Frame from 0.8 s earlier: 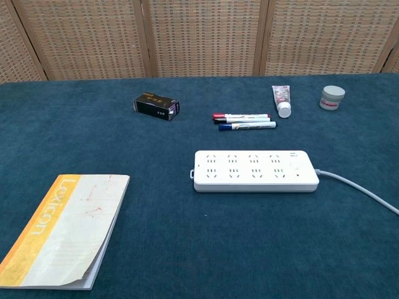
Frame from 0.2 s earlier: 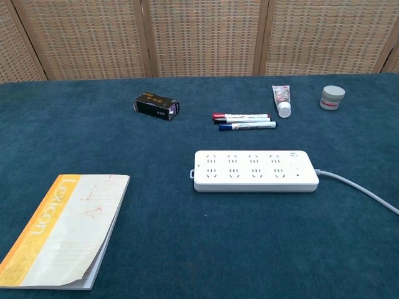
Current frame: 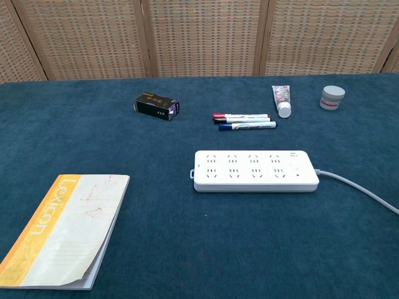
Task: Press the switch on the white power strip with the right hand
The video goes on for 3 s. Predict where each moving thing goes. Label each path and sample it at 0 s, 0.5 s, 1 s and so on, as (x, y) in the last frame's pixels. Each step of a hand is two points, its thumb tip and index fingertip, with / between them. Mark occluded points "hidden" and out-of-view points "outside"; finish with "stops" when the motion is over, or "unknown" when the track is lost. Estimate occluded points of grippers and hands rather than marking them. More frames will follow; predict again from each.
right robot hand: outside (357, 141)/(323, 144) (322, 157)/(295, 161) (319, 158)/(294, 163) (315, 159)/(292, 164) (314, 161)/(292, 165) (322, 88)/(290, 91)

